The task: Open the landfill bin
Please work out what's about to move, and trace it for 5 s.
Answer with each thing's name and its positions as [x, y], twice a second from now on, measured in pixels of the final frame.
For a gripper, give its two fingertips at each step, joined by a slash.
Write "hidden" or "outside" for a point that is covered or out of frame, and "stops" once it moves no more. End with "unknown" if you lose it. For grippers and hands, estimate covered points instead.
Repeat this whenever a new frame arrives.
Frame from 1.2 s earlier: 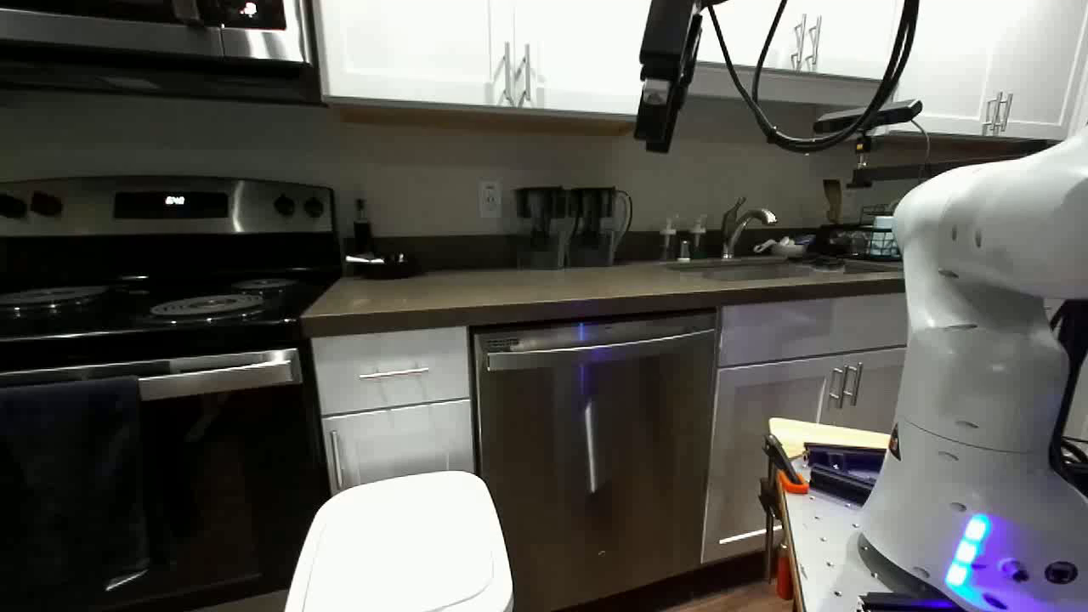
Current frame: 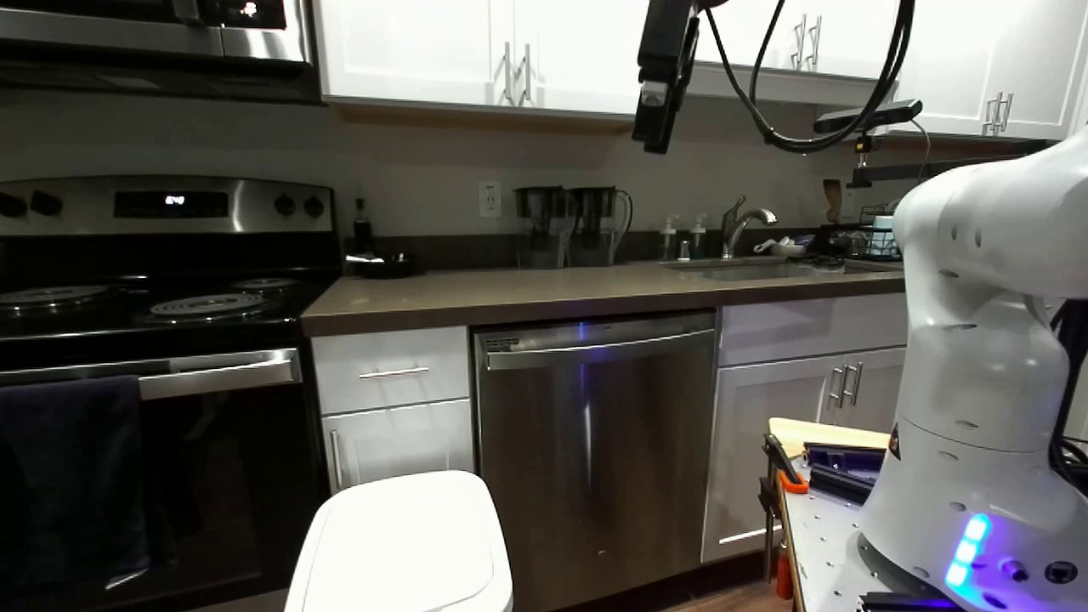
gripper: [655, 153]/[645, 144] [617, 185]/[608, 183] [565, 240]/[561, 246] [513, 278]/[510, 289] [457, 339]/[451, 353] [427, 410]/[417, 429] [411, 475]/[406, 486] [403, 532]/[402, 535] [400, 581]/[399, 583] [407, 604]/[407, 607] outside

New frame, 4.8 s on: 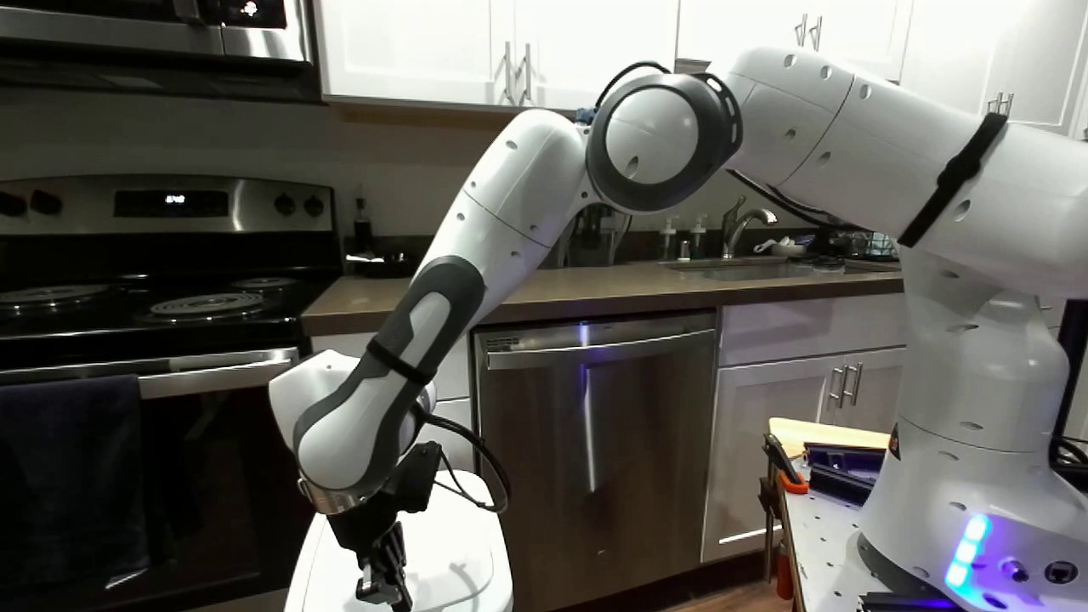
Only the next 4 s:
white bin lid: [403, 544] [403, 545] [401, 539] [400, 532] [397, 459] [397, 446] stops
gripper: [406, 609]/[405, 610] outside outside outside [375, 572]/[375, 575] [408, 455]/[406, 477] [450, 360]/[446, 404] [481, 324]/[481, 365] [502, 320]/[508, 353]

